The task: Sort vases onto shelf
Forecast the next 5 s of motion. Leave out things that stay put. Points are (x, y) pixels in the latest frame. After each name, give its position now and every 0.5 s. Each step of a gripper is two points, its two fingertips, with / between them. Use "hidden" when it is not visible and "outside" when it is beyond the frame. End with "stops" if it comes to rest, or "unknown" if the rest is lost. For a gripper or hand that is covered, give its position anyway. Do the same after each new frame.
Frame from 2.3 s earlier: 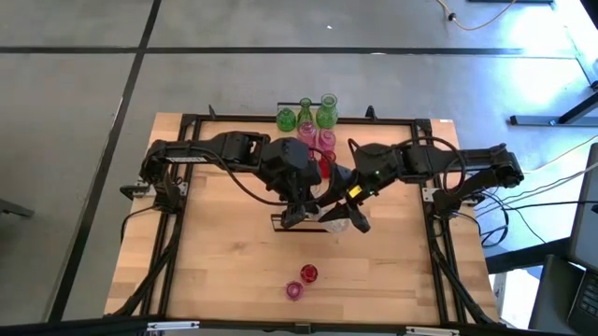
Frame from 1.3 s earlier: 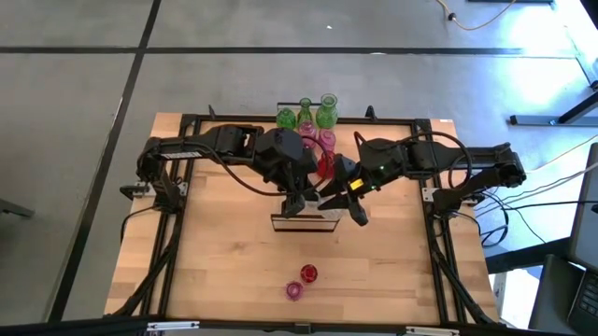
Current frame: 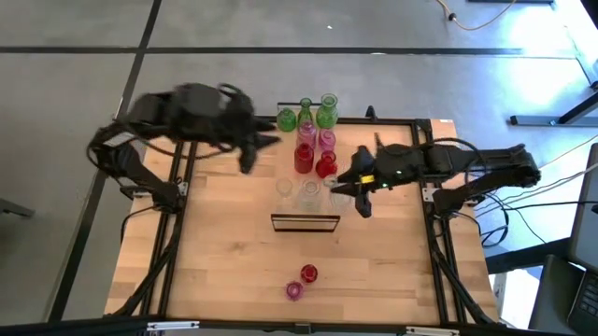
robot's left gripper: (280, 131)/(284, 141) (246, 99)/(252, 108) (248, 96)/(254, 105) (248, 96)/(254, 105) (248, 93)/(254, 103) (248, 93)/(254, 103) (248, 93)/(254, 103) (248, 94)/(254, 103) (238, 116)/(243, 125) (256, 205)/(258, 214) (283, 276)/(283, 285)
robot's right gripper: (332, 190)/(332, 185) (338, 184)/(340, 179) (332, 184)/(334, 179) (330, 195)/(332, 190) (330, 194)/(332, 189) (327, 195)/(331, 189) (327, 197)/(331, 188) (328, 195)/(335, 183) (344, 201)/(350, 188) (372, 175)/(377, 163) (400, 153)/(404, 143)

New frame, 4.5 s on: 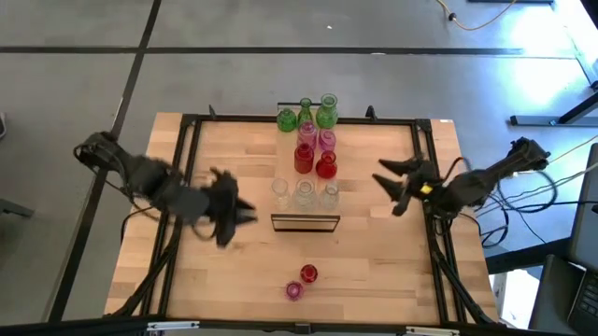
small pink glass vase: (294, 291) (294, 291) (295, 291) (295, 291) (297, 291) (300, 290) (301, 291) (299, 302) (264, 259) (240, 187) (246, 136)
robot's left gripper: (256, 205)/(258, 214) (283, 276)/(283, 285) (290, 286)/(293, 294) (285, 287)/(288, 298) (282, 283)/(286, 298) (298, 285)/(301, 299) (307, 277)/(311, 290) (303, 291)/(305, 300) (272, 255)/(277, 263) (240, 179)/(248, 184) (246, 127)/(252, 133)
robot's right gripper: (372, 175)/(377, 163) (400, 153)/(404, 143) (404, 152)/(407, 141) (404, 153)/(407, 142) (404, 152)/(406, 143) (417, 141)/(420, 131) (414, 146)/(417, 137) (413, 147)/(417, 138) (413, 147)/(417, 138) (413, 147)/(417, 138) (400, 155)/(405, 146)

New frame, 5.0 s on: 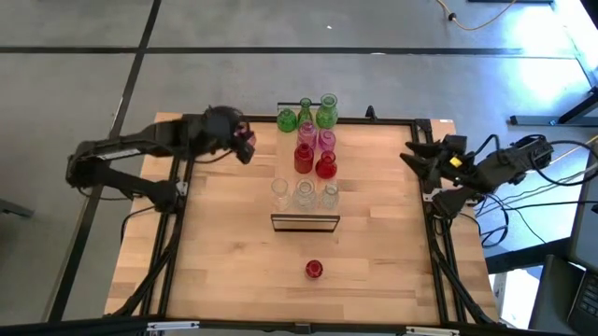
small pink glass vase: (246, 136) (267, 133) (274, 135) (281, 137) (286, 139) stops
robot's left gripper: (246, 127)/(252, 133) (271, 123)/(275, 130) (286, 127)/(289, 135) (291, 131)/(293, 139) (291, 131)/(294, 140) (291, 131)/(294, 140) (291, 131)/(294, 139) (293, 129)/(296, 138) (293, 125)/(298, 138) (286, 114)/(292, 127) (254, 119)/(260, 133)
robot's right gripper: (400, 155)/(405, 146) (391, 155)/(398, 148) (383, 160)/(390, 154) (380, 162)/(388, 156) (380, 163)/(388, 156) (380, 163)/(388, 156) (380, 163)/(388, 156) (380, 163)/(388, 157) (380, 163)/(388, 157) (379, 165)/(386, 159) (371, 185)/(376, 176)

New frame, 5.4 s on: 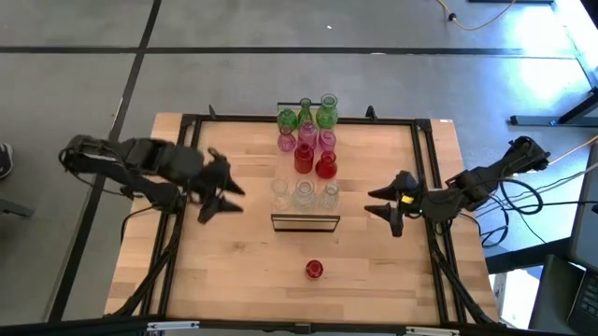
red glass vase: (314, 270) (314, 270) (314, 270) (313, 270) (310, 270) (307, 270) (305, 270) (305, 268) (305, 269) (294, 273) (267, 246)
robot's left gripper: (245, 192)/(244, 207) (261, 269)/(260, 287) (265, 285)/(268, 301) (268, 276)/(271, 292) (293, 275)/(300, 288) (298, 266)/(304, 280) (300, 266)/(307, 282) (301, 259)/(310, 277) (305, 260)/(311, 273) (296, 265)/(304, 278) (260, 244)/(269, 255)
robot's right gripper: (365, 206)/(369, 195) (368, 238)/(368, 226) (360, 267)/(358, 261) (323, 273)/(323, 272) (320, 270)/(320, 270) (316, 273)/(316, 273) (313, 270)/(313, 270) (313, 269)/(313, 269) (313, 270)/(313, 270) (313, 269)/(313, 269) (319, 270)/(319, 270)

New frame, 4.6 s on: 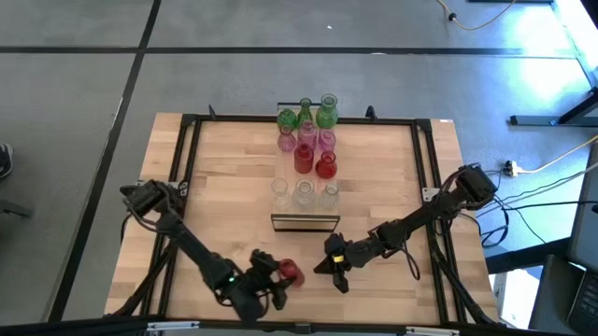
red glass vase: (292, 273) (261, 239) (231, 190) (222, 158) (244, 156) (265, 158) (277, 155) (282, 155) (282, 157) (283, 160) (285, 162)
robot's left gripper: (291, 265)/(299, 277) (255, 236)/(265, 247) (222, 183)/(233, 194) (213, 150)/(222, 163) (244, 152)/(251, 165) (265, 149)/(271, 162) (274, 144)/(279, 157) (281, 150)/(285, 164) stops
robot's right gripper: (314, 271)/(314, 271) (321, 269)/(321, 269) (352, 229)/(352, 229) (355, 200)/(355, 200) (356, 195)/(356, 195) (367, 189)/(367, 189) stops

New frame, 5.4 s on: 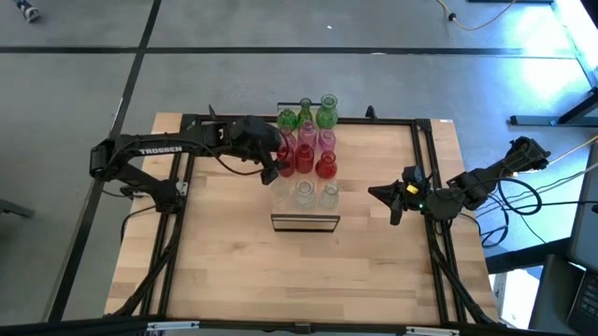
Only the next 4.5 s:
robot's left gripper: (285, 154)/(288, 167) (284, 153)/(288, 167) (284, 154)/(288, 168) (284, 153)/(287, 167) (283, 152)/(287, 167) (282, 153)/(287, 170) (265, 139)/(270, 156) (227, 139)/(229, 145) (197, 146)/(197, 146) (210, 159)/(210, 159)
robot's right gripper: (369, 190)/(369, 190) (369, 190)/(369, 190) (369, 190)/(369, 190) (369, 190)/(369, 190) (369, 191)/(369, 191) (369, 191)/(369, 191) (374, 184)/(374, 184) (404, 150)/(404, 150) (408, 147)/(408, 147) (416, 146)/(416, 146)

